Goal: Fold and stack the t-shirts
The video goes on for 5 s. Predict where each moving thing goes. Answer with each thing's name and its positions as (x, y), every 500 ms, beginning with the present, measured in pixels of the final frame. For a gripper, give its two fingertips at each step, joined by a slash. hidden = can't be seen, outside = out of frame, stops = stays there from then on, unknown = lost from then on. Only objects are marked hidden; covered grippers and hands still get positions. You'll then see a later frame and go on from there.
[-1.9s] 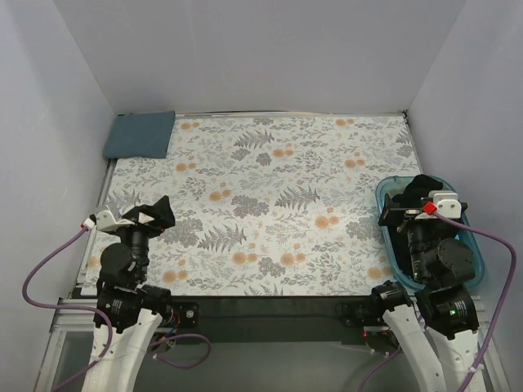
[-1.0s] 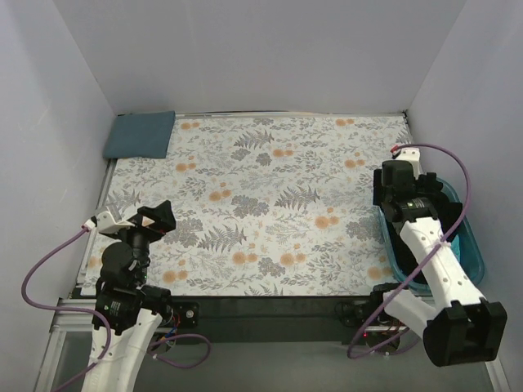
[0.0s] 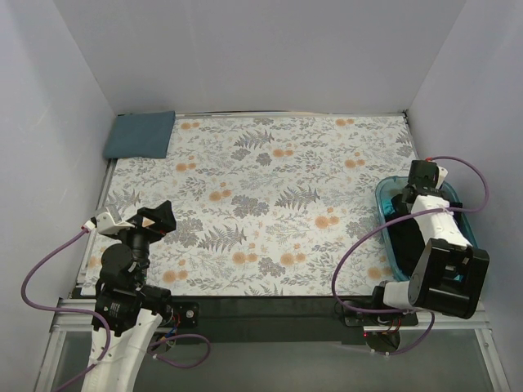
black t-shirt: (421, 230) (405, 199) (338, 175) (246, 183) (236, 204) (239, 201) (246, 197) (252, 192) (265, 187) (270, 185) (264, 187)
robot's left gripper: (155, 213)/(162, 194) (156, 213)/(162, 194) (157, 213)/(164, 194) (165, 212)/(172, 193) (195, 225)/(203, 202) (202, 231)/(213, 208) (211, 218)/(222, 200) (208, 186)/(208, 186) (190, 143)/(190, 143) (214, 139)/(219, 134) (195, 179)/(210, 159)
robot's right gripper: (412, 213)/(412, 213) (421, 173)/(421, 173) (330, 105)/(330, 105) (243, 180)/(263, 167) (285, 201)/(304, 193) (273, 194)/(290, 191) (275, 193)/(279, 192) (299, 177)/(299, 177) (324, 147)/(324, 147) (321, 152)/(328, 151) (308, 188)/(329, 182)

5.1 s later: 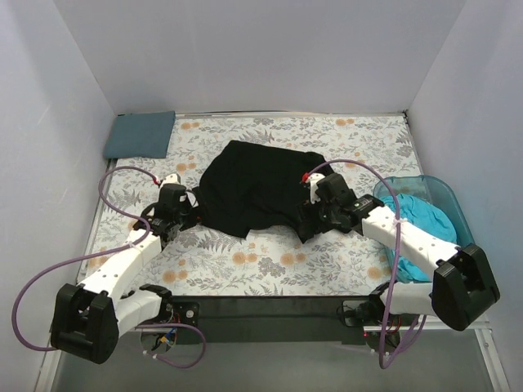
black t-shirt: (263, 188) (263, 188) (250, 175) (233, 159) (228, 168) (250, 198) (265, 195) (265, 195) (265, 195) (265, 195) (258, 190)
robot's left gripper: (193, 226)/(206, 205) (204, 228)/(212, 215) (204, 202)/(204, 202) (165, 107)/(165, 107) (126, 73)/(126, 73) (209, 100)/(209, 100) (210, 134)/(225, 117) (199, 197)/(211, 175) (207, 240)/(214, 226) (215, 240)/(217, 235) (203, 229)/(203, 229)
robot's right gripper: (301, 231)/(319, 223) (300, 244)/(315, 234) (317, 215)/(317, 215) (334, 139)/(334, 139) (332, 142)/(332, 142) (329, 158)/(329, 158) (340, 157)/(356, 150) (304, 202)/(319, 193) (299, 237)/(310, 229) (301, 240)/(313, 232) (297, 235)/(307, 227)

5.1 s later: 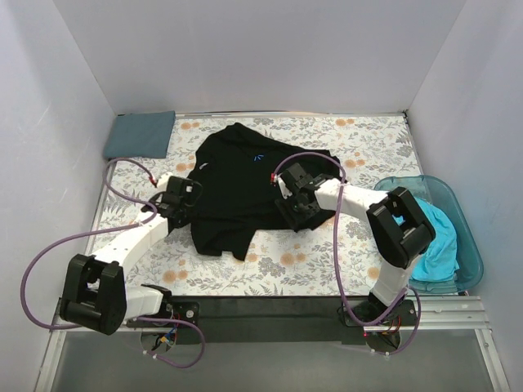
black t-shirt: (256, 188) (248, 181) (248, 181) (248, 180) (248, 179) (247, 179) (246, 180) (246, 180) (245, 181) (242, 190) (238, 199)
robot's left gripper: (192, 215)/(192, 215) (183, 206)/(188, 198) (174, 209)/(183, 191) (172, 218)/(179, 199) (187, 230)/(192, 211) (208, 248)/(212, 232) (202, 238)/(202, 225) (195, 236)/(195, 223) (196, 233)/(196, 233) (184, 210)/(184, 210) (172, 234)/(172, 233)
robot's right gripper: (293, 225)/(303, 218) (275, 212)/(285, 203) (224, 242)/(229, 229) (219, 237)/(219, 237) (231, 217)/(231, 217) (228, 221)/(228, 221) (227, 221)/(227, 221) (227, 222)/(227, 222) (227, 221)/(227, 221) (228, 237)/(232, 232) (280, 224)/(292, 215)

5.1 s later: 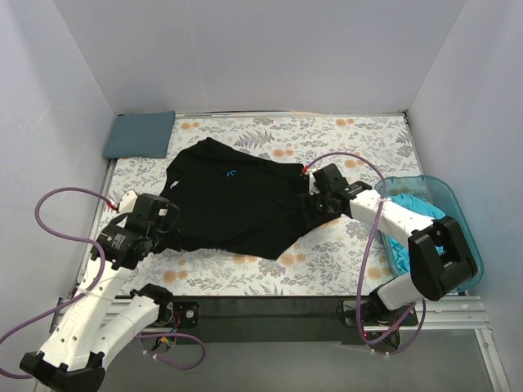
black t-shirt: (237, 202) (237, 197) (238, 188) (236, 183) (236, 183) (236, 183) (236, 183) (237, 183) (242, 169) (241, 159) (243, 169)
robot's left gripper: (173, 231)/(173, 231) (174, 224)/(174, 224) (177, 223)/(177, 223) (191, 221)/(191, 221) (192, 221)/(192, 221) (193, 221)/(193, 221) (193, 223)/(193, 223) (193, 220)/(193, 220) (175, 167)/(175, 167) (110, 101)/(110, 101) (48, 65)/(48, 65)
robot's right gripper: (304, 224)/(318, 219) (315, 219)/(330, 218) (342, 161)/(345, 161) (335, 177)/(348, 177) (329, 173)/(341, 174) (329, 171)/(340, 171) (332, 170)/(336, 170) (338, 168)/(338, 168) (379, 128)/(379, 128) (412, 104)/(412, 104) (452, 78)/(452, 78)

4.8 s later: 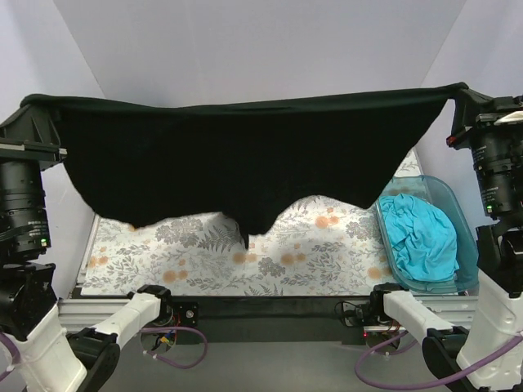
black t-shirt: (239, 155) (248, 189) (258, 222) (258, 218) (258, 219) (259, 222) (260, 227) stops
robot's left gripper: (47, 88)/(47, 88) (137, 35)/(137, 35) (197, 138)/(197, 138) (198, 137)/(198, 137) (193, 137)/(193, 137) (194, 155)/(194, 155) (194, 168)/(194, 168) (196, 195)/(196, 195) (193, 207)/(193, 189) (177, 199)/(179, 181) (176, 186)/(178, 176)
robot's right gripper: (461, 82)/(461, 82) (403, 80)/(403, 80) (355, 145)/(355, 145) (357, 142)/(357, 142) (362, 138)/(362, 138) (363, 145)/(363, 145) (364, 156)/(364, 156) (362, 179)/(362, 179) (356, 182)/(369, 183) (344, 166)/(356, 168) (338, 168)/(348, 169)

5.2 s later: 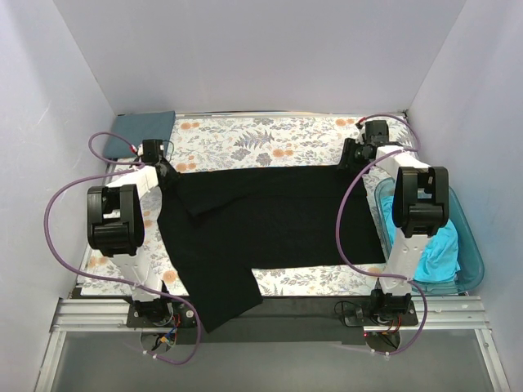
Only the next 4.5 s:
robot's left gripper: (177, 179)/(178, 178) (170, 167)/(170, 167) (163, 172)/(169, 157) (187, 203)/(193, 182) (197, 221)/(200, 210) (200, 219)/(202, 213) (207, 188)/(207, 188) (201, 163)/(201, 163) (203, 170)/(204, 154) (211, 190)/(213, 177)
robot's right gripper: (340, 167)/(350, 170) (344, 167)/(354, 169) (342, 162)/(355, 165) (318, 168)/(334, 168) (309, 205)/(324, 202) (309, 206)/(323, 203) stops

